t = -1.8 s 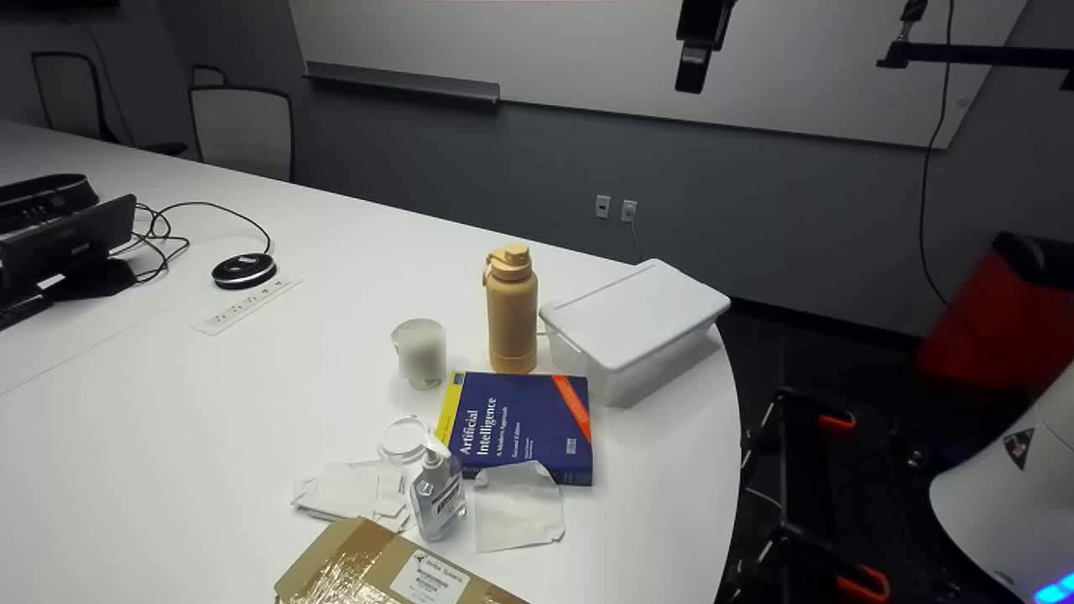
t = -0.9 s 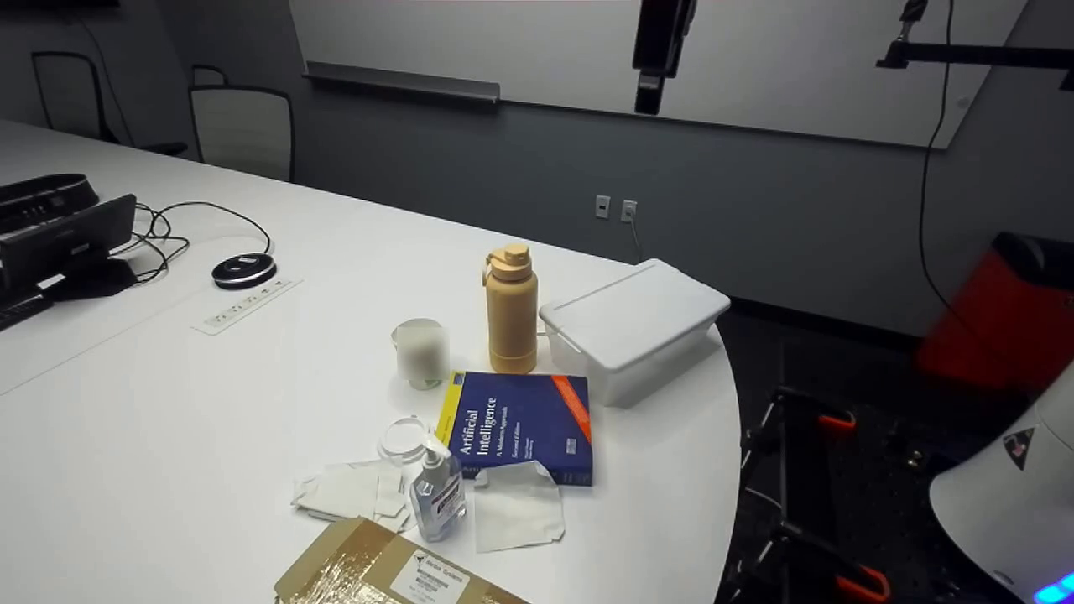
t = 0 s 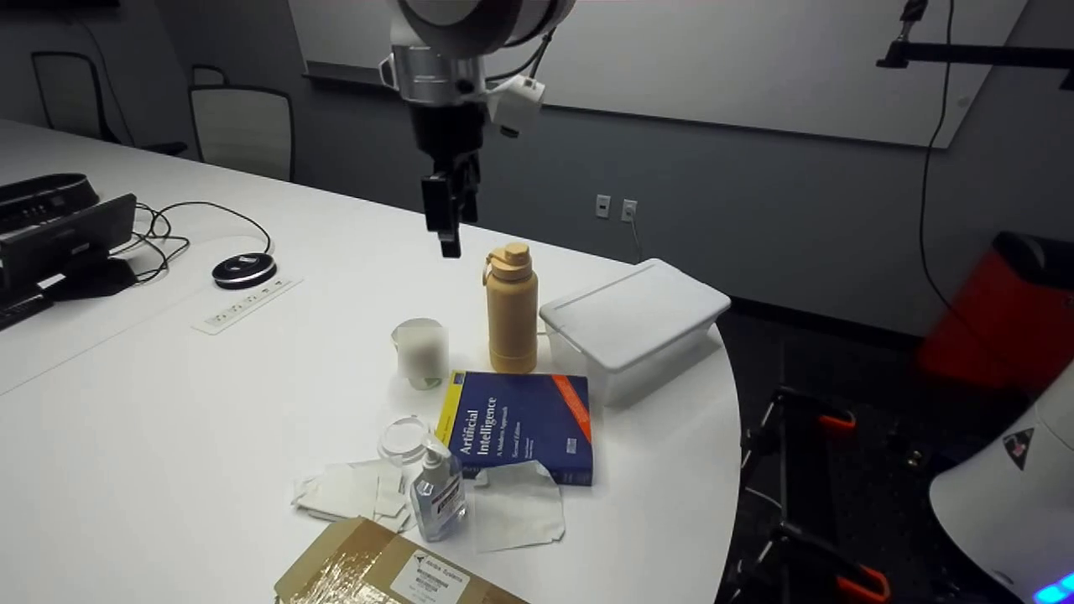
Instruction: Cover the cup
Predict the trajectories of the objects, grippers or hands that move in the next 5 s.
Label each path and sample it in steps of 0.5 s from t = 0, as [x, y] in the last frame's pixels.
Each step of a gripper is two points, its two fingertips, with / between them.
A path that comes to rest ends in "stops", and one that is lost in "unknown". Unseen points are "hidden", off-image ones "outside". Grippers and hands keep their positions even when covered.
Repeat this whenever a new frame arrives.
gripper: [468, 220]/[453, 253] [427, 295]/[407, 332] [425, 342]/[404, 380] [429, 372]/[404, 410] [426, 378]/[401, 414] [420, 389]/[394, 425] [422, 409]/[397, 446] [424, 413]/[401, 446] [420, 417]/[402, 443] [414, 423]/[408, 431] [412, 427]/[410, 430]

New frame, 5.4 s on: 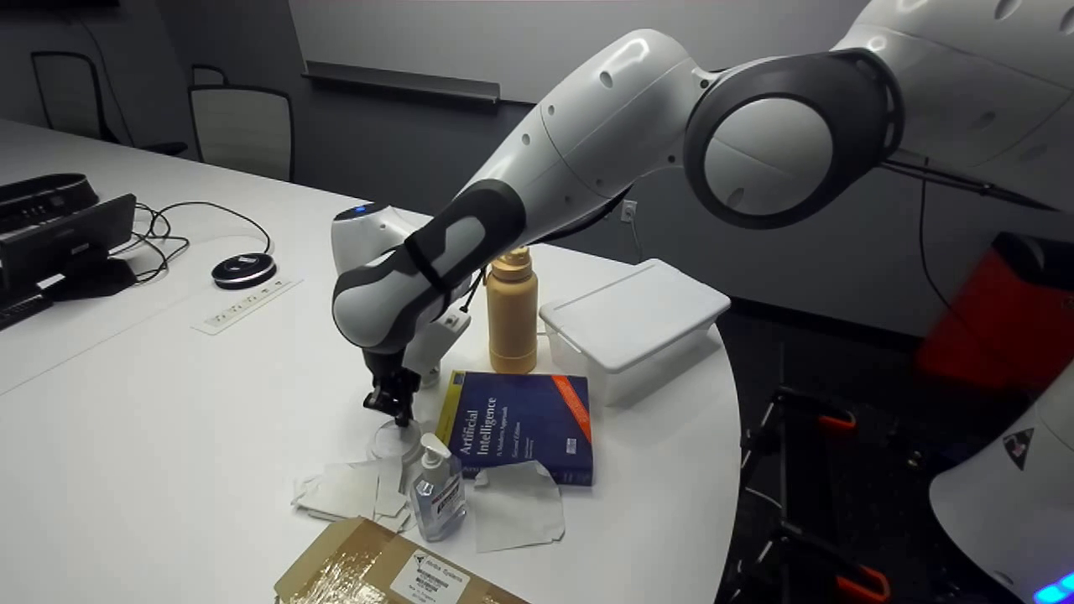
white plastic cup lid: [394, 441] [394, 403] [393, 365] [394, 329] [408, 332] [417, 332] stops
gripper: [406, 420]/[404, 423] [383, 387]/[380, 390] [370, 340]/[367, 343] [409, 311]/[406, 313] [429, 314]/[426, 316] [432, 320]/[429, 322] stops

